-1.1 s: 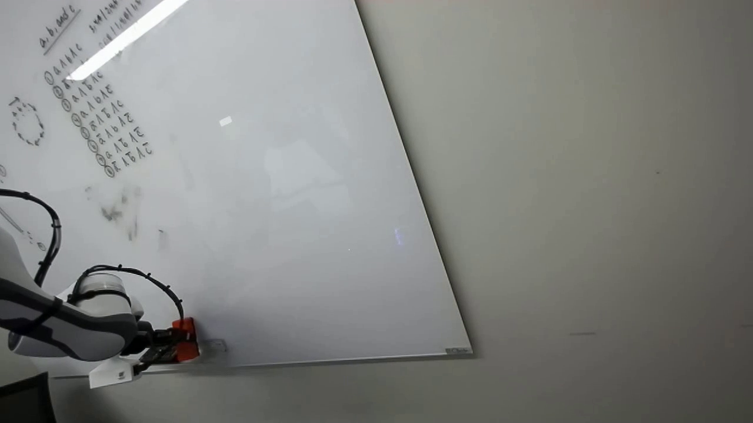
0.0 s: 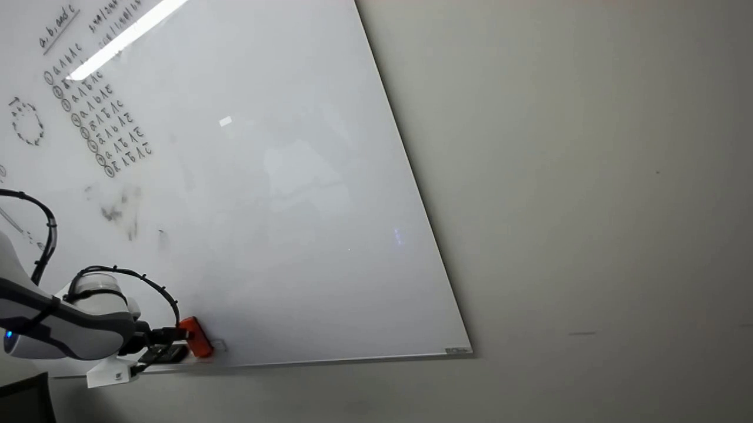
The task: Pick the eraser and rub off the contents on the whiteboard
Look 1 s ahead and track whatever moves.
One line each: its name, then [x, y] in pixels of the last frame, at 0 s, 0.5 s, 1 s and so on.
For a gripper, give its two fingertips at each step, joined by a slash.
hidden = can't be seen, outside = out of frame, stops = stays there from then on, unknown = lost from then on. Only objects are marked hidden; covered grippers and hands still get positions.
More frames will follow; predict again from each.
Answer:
gripper: [192, 336]/[169, 341] [180, 332]/[156, 337] [143, 343]/[116, 346]

